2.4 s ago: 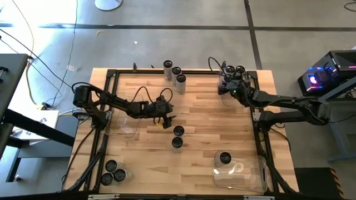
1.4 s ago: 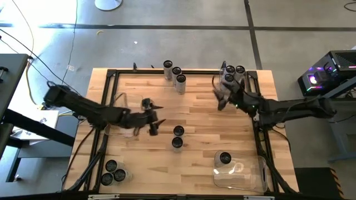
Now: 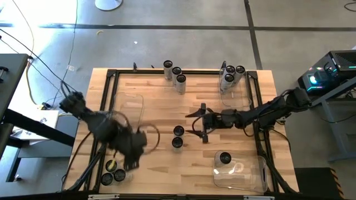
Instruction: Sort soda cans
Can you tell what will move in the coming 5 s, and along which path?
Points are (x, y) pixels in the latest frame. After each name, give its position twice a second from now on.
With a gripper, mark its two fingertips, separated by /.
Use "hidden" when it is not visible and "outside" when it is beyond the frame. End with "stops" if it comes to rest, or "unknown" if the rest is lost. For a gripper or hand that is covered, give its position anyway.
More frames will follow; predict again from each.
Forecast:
silver soda can with black top: (111, 178) hidden hidden hidden hidden hidden hidden hidden hidden hidden (151, 171)
robot's left gripper: (136, 148)/(138, 160) (104, 182)/(113, 190) (101, 178)/(110, 186) (102, 173)/(110, 182) (101, 173)/(109, 183) (102, 172)/(111, 182) (101, 173)/(111, 182) (105, 174)/(115, 182) (109, 180)/(116, 189) (115, 187)/(121, 195) (144, 162)/(148, 170)
robot's right gripper: (185, 130)/(185, 117) (185, 129)/(185, 116) (185, 129)/(185, 115) (186, 134)/(185, 120) (186, 134)/(185, 120) (186, 134)/(185, 120) (187, 134)/(185, 120) (187, 134)/(185, 120) (187, 133)/(186, 120) (187, 133)/(185, 120) (199, 134)/(197, 120)

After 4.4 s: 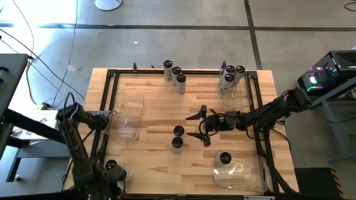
silver soda can with black top: hidden (146, 185) (168, 113) hidden hidden hidden hidden (183, 109) stops
robot's left gripper: (112, 185)/(118, 193) (139, 173)/(143, 181) (163, 104)/(165, 112) (161, 93)/(165, 101) (174, 99)/(176, 108) (181, 103)/(181, 112) (181, 103)/(180, 114) (171, 99)/(170, 110) (172, 87)/(173, 98) (174, 92)/(174, 102) (173, 98)/(173, 105)
robot's right gripper: (187, 133)/(186, 120) (193, 135)/(191, 121) (221, 124)/(219, 110) (208, 115)/(212, 106) (202, 119)/(206, 111) (201, 119)/(206, 110) (198, 116)/(204, 108) (197, 116)/(202, 107) (190, 116)/(195, 107) (187, 117)/(192, 108) (182, 120)/(186, 114)

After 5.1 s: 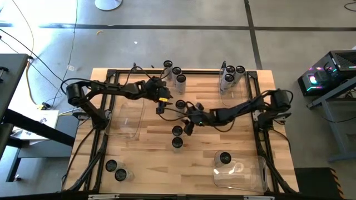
silver soda can with black top: (180, 109) (180, 109) (181, 108) (182, 107) (182, 107) (182, 107) (184, 108) (185, 109) stops
robot's left gripper: (173, 98)/(172, 103) (174, 106)/(174, 106) (176, 107)/(176, 107) (178, 112)/(178, 112) (173, 104)/(173, 104) (179, 107)/(179, 107) (179, 113)/(179, 113) (181, 110)/(181, 110) (178, 115)/(178, 115) (181, 113)/(181, 113) (178, 114)/(178, 114)
robot's right gripper: (181, 120)/(183, 115) (186, 116)/(188, 113) (187, 113)/(190, 109) (187, 111)/(189, 107) (191, 111)/(193, 107) (186, 112)/(188, 108) (198, 108)/(201, 105) (189, 115)/(191, 111) (198, 113)/(201, 109) (191, 114)/(194, 111) (196, 116)/(198, 113)

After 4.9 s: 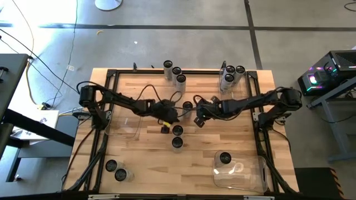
silver soda can with black top: (187, 110) (188, 110) (189, 110) (189, 110) (188, 110) (187, 110) (216, 97) (229, 97) (232, 95) (235, 90) (238, 85)
robot's left gripper: (179, 120)/(179, 120) (183, 111)/(183, 111) (179, 118)/(179, 118) (181, 117)/(181, 117) stops
robot's right gripper: (198, 112)/(201, 109) (190, 117)/(192, 114) (201, 116)/(203, 112) (204, 108)/(206, 104) (189, 114)/(192, 103) (186, 111)/(188, 104) (212, 92)/(218, 86) (235, 88)/(243, 86) (235, 83)/(243, 82) (234, 80)/(244, 78) (237, 71)/(248, 69)

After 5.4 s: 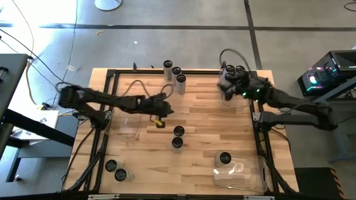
robot's left gripper: (173, 112)/(173, 112) (171, 138)/(171, 138) (163, 140)/(162, 145) (172, 141)/(169, 150) (173, 141)/(171, 151) (173, 147)/(172, 156) (175, 146)/(174, 155) (172, 147)/(171, 157) (167, 149)/(166, 159) (172, 146)/(172, 156) (175, 145)/(174, 155)
robot's right gripper: (217, 84)/(223, 78) (190, 119)/(189, 105) (179, 129)/(178, 116) (187, 150)/(184, 136) (185, 158)/(184, 145) (182, 151)/(184, 138) (179, 153)/(181, 140) (179, 154)/(180, 143) (179, 154)/(180, 143) stops

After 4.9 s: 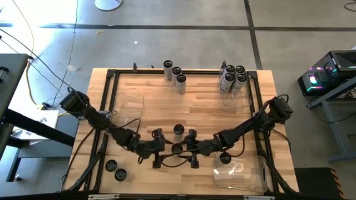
silver soda can with black top: (177, 151) (180, 152) (175, 153) (173, 152) (173, 151) (172, 151) (171, 151) (170, 152) (171, 154) stops
robot's left gripper: (174, 143)/(174, 154) (177, 145)/(176, 156) (170, 149)/(170, 160) (168, 146)/(168, 157) (167, 147)/(167, 158) (170, 145)/(171, 157) (172, 144)/(173, 156) (173, 143)/(175, 154) (173, 146)/(173, 158) stops
robot's right gripper: (178, 156)/(178, 145) (178, 157)/(177, 145) (177, 157)/(176, 145) (175, 157)/(175, 146) (178, 154)/(178, 143) (178, 160)/(178, 149) (177, 162)/(177, 151) (176, 162)/(176, 151) (180, 163)/(180, 152) (178, 159)/(178, 148) (177, 159)/(177, 148)

